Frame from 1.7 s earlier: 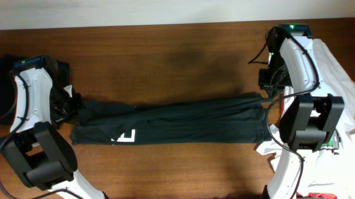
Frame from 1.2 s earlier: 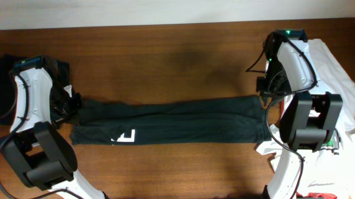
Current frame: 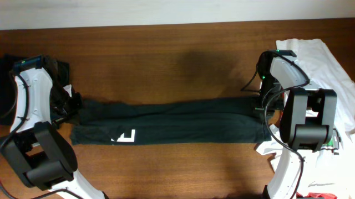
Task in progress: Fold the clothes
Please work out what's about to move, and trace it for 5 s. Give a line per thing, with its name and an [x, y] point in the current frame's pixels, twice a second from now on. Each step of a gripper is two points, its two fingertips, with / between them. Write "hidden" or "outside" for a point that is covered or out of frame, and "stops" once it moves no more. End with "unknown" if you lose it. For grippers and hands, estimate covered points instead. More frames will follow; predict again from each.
robot's left gripper: [81, 124]/[81, 124] [81, 124]/[81, 124] [81, 124]/[81, 124] [81, 124]/[81, 124] [81, 124]/[81, 124] [81, 124]/[81, 124] [83, 114]/[83, 114] [84, 123]/[84, 123] [81, 139]/[84, 138] [82, 115]/[84, 114] [120, 98]/[125, 97]
robot's right gripper: [263, 123]/[263, 123] [266, 115]/[275, 117] [260, 121]/[266, 122] [256, 120]/[264, 122] [255, 118]/[263, 120] [258, 123]/[258, 123] [268, 87]/[268, 87] [273, 109]/[273, 109] [270, 120]/[277, 121] [267, 103]/[275, 104] [259, 93]/[275, 97]

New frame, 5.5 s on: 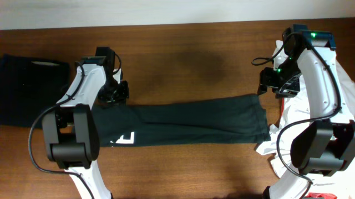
dark T-shirt with white letters: [171, 123] [171, 123] [171, 123] [171, 123] [171, 123] [171, 123] [171, 123] [171, 123] [171, 123] [183, 119] [164, 122]
robot's left gripper: [119, 103]/[125, 102] [125, 109]/[125, 109] [129, 110]/[131, 110] [127, 111]/[134, 110] [129, 117]/[129, 117] [130, 118]/[135, 118] [112, 102]/[120, 100] [110, 102]/[120, 101] [109, 104]/[120, 102] [101, 107]/[111, 104] [101, 107]/[112, 104]
robot's right gripper: [259, 94]/[275, 97] [259, 94]/[275, 97] [259, 94]/[275, 97] [259, 94]/[275, 97] [259, 94]/[275, 97] [259, 94]/[275, 97] [256, 113]/[275, 116] [251, 119]/[269, 121] [256, 123]/[257, 123] [263, 102]/[264, 102] [216, 110]/[217, 110]

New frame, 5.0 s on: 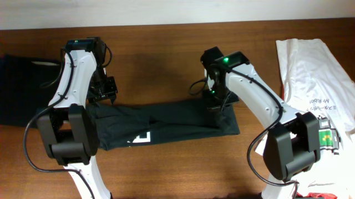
dark T-shirt with white letters: [164, 122] [163, 123] [163, 123] [163, 123] [163, 123] [163, 123] [163, 123] [154, 124] [152, 124] stops
robot's left gripper: [101, 107]/[112, 104] [101, 107]/[112, 104] [101, 107]/[112, 104] [97, 112]/[109, 110] [94, 112]/[106, 110] stops
robot's right gripper: [216, 110]/[217, 110] [205, 114]/[205, 114] [188, 116]/[197, 114] [195, 111]/[207, 108] [186, 116]/[201, 113] [187, 119]/[201, 116] [194, 118]/[195, 117] [182, 120]/[182, 120] [176, 116]/[176, 116] [159, 121]/[169, 116] [176, 99]/[191, 94]

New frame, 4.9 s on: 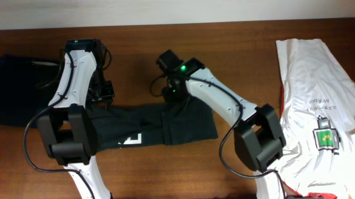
dark T-shirt with white letters: [151, 123] [151, 123] [151, 123] [150, 121] [150, 121] [150, 121] [149, 121] [144, 121] [131, 119] [133, 119] [140, 118]
robot's left gripper: [95, 111]/[106, 109] [95, 110]/[107, 108] [95, 109]/[107, 107] [95, 108]/[107, 106] [95, 109]/[107, 107] [95, 109]/[107, 107] [78, 117]/[91, 113] [81, 133]/[97, 125] [89, 127]/[90, 127] [94, 105]/[95, 105] [152, 105]/[153, 105]
robot's right gripper: [170, 103]/[185, 97] [173, 100]/[189, 93] [178, 101]/[179, 100] [163, 96]/[174, 90] [190, 95]/[208, 90] [204, 103]/[212, 101] [221, 83]/[236, 82] [233, 86]/[249, 86] [234, 86]/[250, 85] [245, 85]/[262, 85] [244, 86]/[263, 86]

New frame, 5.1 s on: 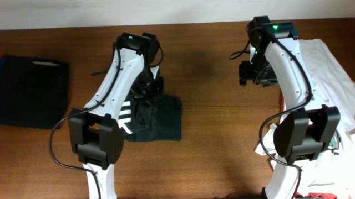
dark T-shirt with white letters: [142, 118] [148, 117] [148, 117] [148, 117] [159, 125] [180, 126] [186, 123] [190, 121] [184, 116] [166, 105] [78, 84]
robot's left gripper: [154, 106]/[155, 105] [151, 98]/[166, 95] [94, 90]/[110, 83] [94, 91]/[109, 85] [94, 91]/[109, 85] [102, 92]/[118, 86] [138, 116]/[152, 114] [139, 137]/[152, 137] [164, 90]/[180, 92] [188, 107]/[189, 107] [81, 69]/[82, 69]
robot's right gripper: [244, 86]/[263, 86] [238, 86]/[257, 86] [167, 118]/[184, 112] [162, 131]/[163, 131] [179, 140]/[180, 140] [206, 127]/[216, 127] [206, 111]/[207, 111] [206, 106]/[217, 102] [224, 79]/[243, 74] [226, 82]/[245, 77] [243, 78]/[262, 76]

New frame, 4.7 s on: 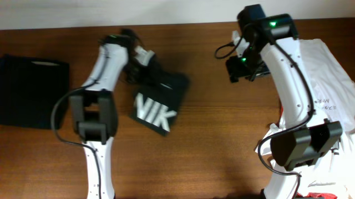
dark T-shirt with white letters: [160, 101] [67, 82] [39, 76] [43, 82] stops
robot's left gripper: [156, 85]/[156, 85] [57, 65]/[58, 64] [12, 64]/[13, 64] [46, 64]/[70, 54] [92, 90]/[119, 86] [75, 115]/[109, 112] [74, 130]/[109, 127] stops
robot's right gripper: [232, 80]/[250, 76] [243, 78]/[262, 76] [243, 79]/[262, 76] [238, 79]/[265, 77] [233, 95]/[261, 94] [252, 132]/[284, 126] [259, 136]/[293, 130] [263, 146]/[298, 139] [249, 120]/[281, 114] [245, 124]/[274, 118] [245, 123]/[274, 118]

